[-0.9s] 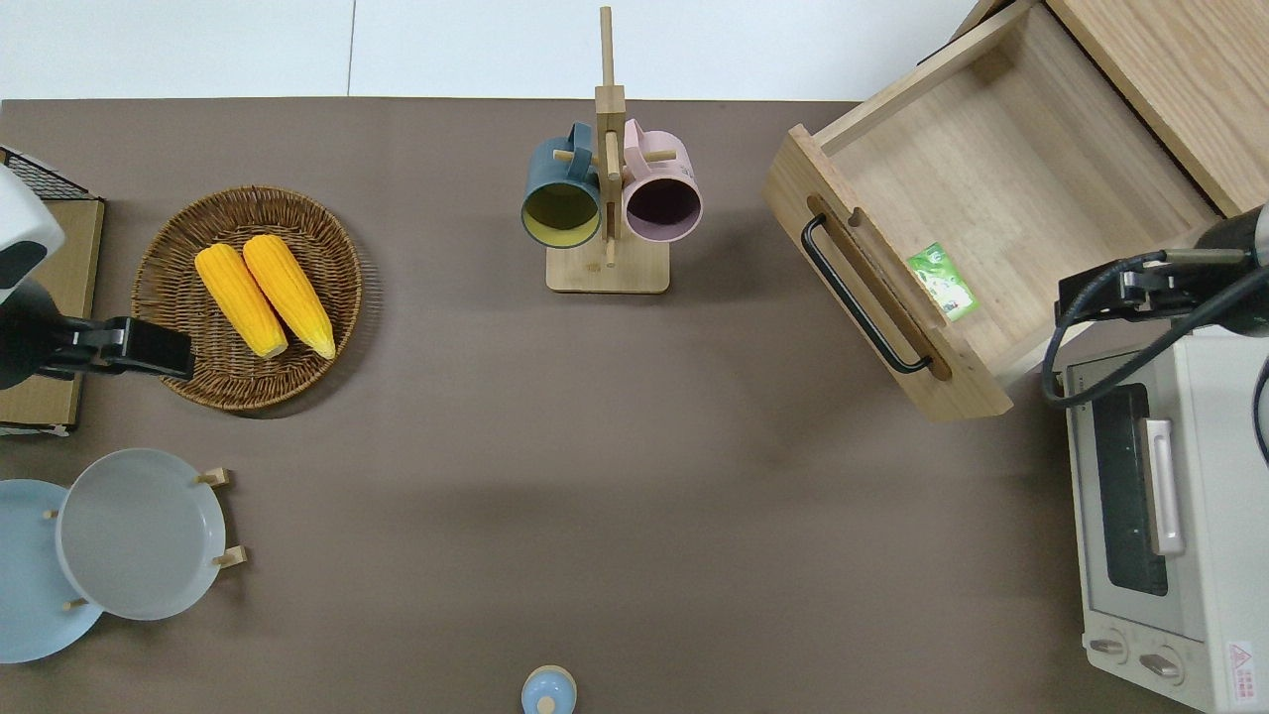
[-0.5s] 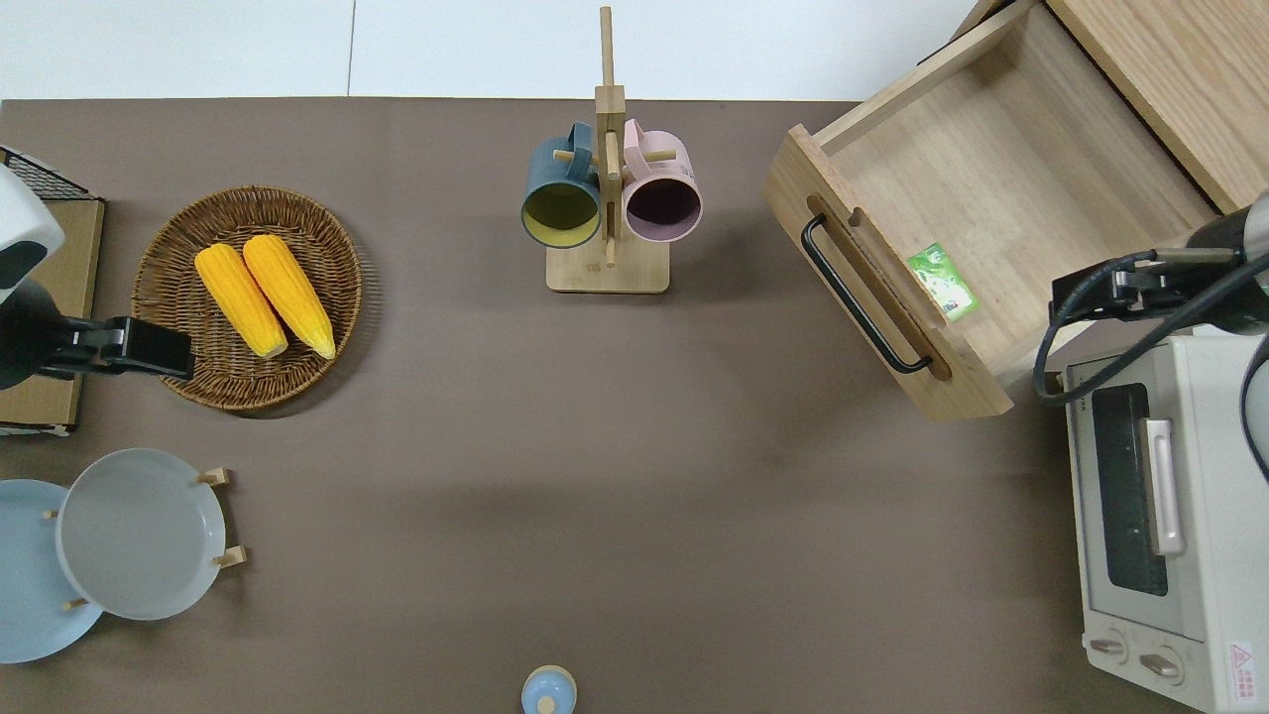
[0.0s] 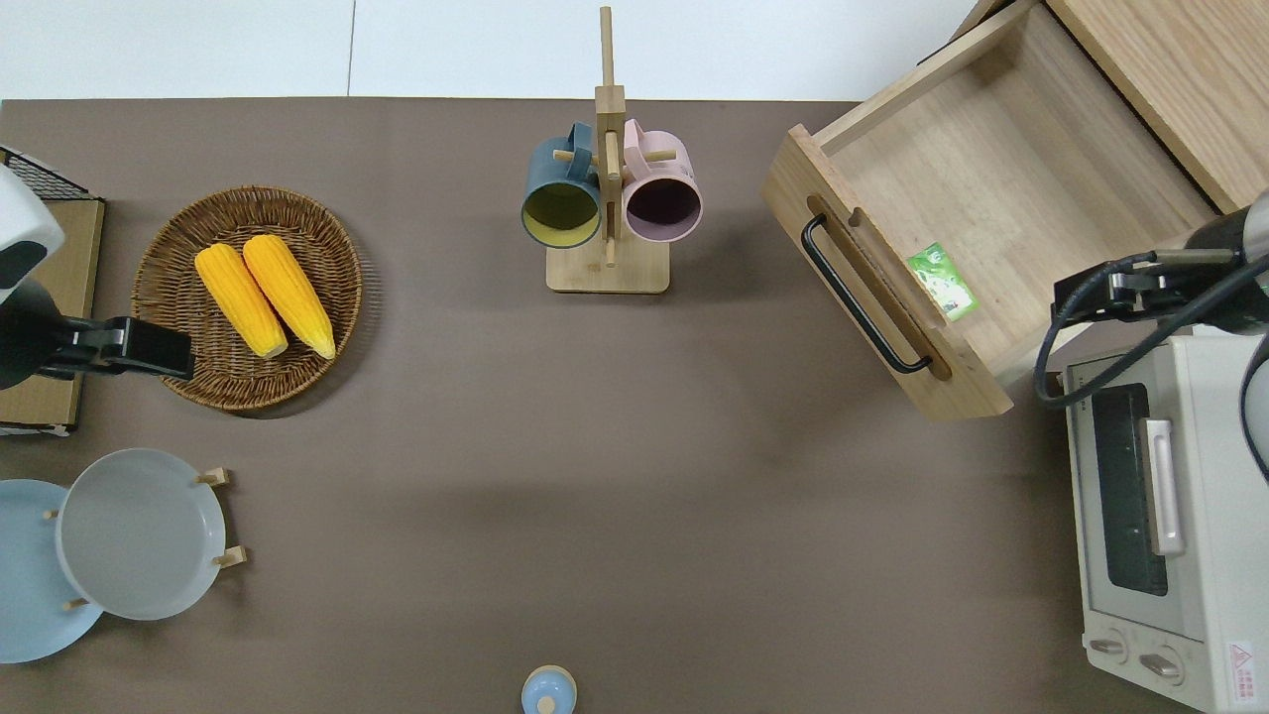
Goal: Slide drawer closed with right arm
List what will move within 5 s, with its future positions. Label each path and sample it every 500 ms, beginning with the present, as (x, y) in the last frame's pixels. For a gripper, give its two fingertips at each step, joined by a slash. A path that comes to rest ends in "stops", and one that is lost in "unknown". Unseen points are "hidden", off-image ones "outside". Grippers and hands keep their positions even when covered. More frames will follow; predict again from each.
right gripper: (1055, 290)/(1055, 311) (1094, 293)/(1094, 315) (1097, 292)/(1097, 314) (1040, 298)/(1040, 320) (975, 305)/(975, 327) (916, 308)/(918, 329) (864, 306)/(871, 325) (847, 300)/(857, 318) (855, 291)/(866, 309) (862, 283)/(874, 300) (876, 271)/(888, 289)

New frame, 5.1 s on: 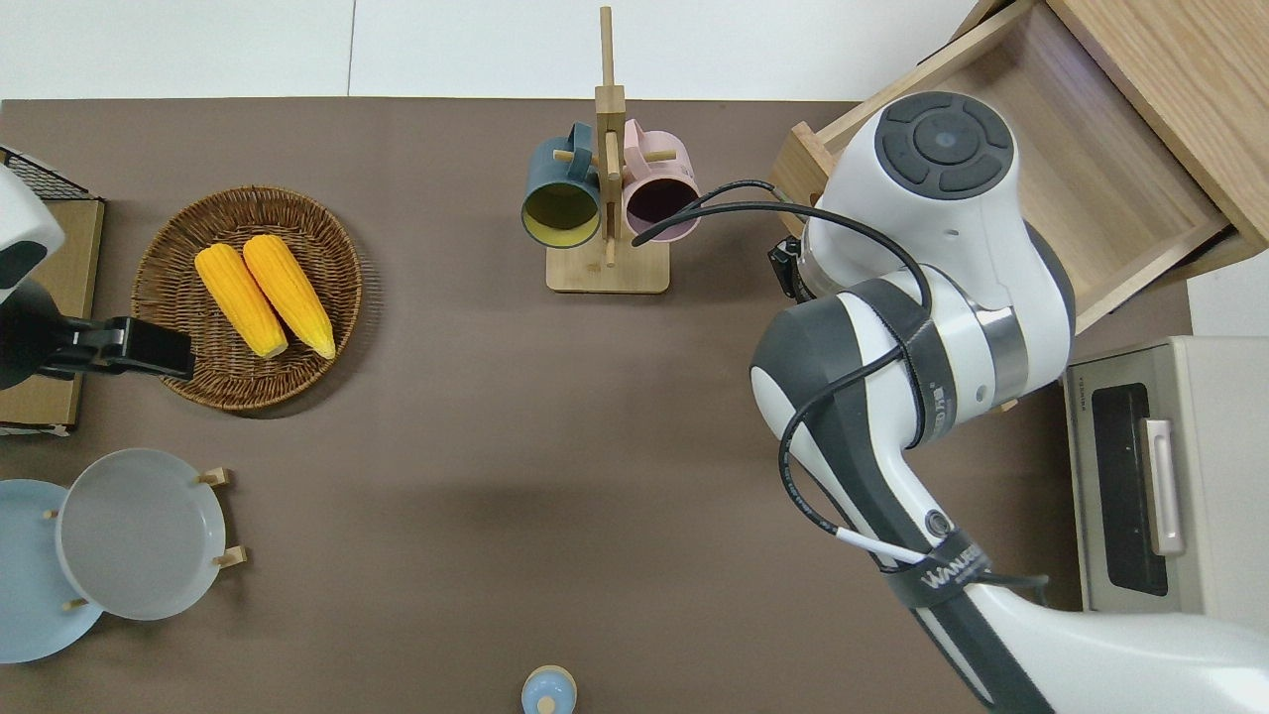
wooden drawer with black handle: (986, 212) (1025, 186) (1076, 152) (1129, 117) (1170, 90) (1190, 76) stops
right gripper: (880, 268)/(892, 286) (919, 242)/(931, 260) (974, 207)/(986, 224) (1029, 171)/(1041, 189) (1071, 145)/(1083, 163) (1093, 132)/(1105, 150) (1095, 129)/(1106, 147) (1061, 159)/(1071, 178) (1023, 194)/(1031, 214) (960, 261)/(962, 283) (949, 288)/(949, 310)

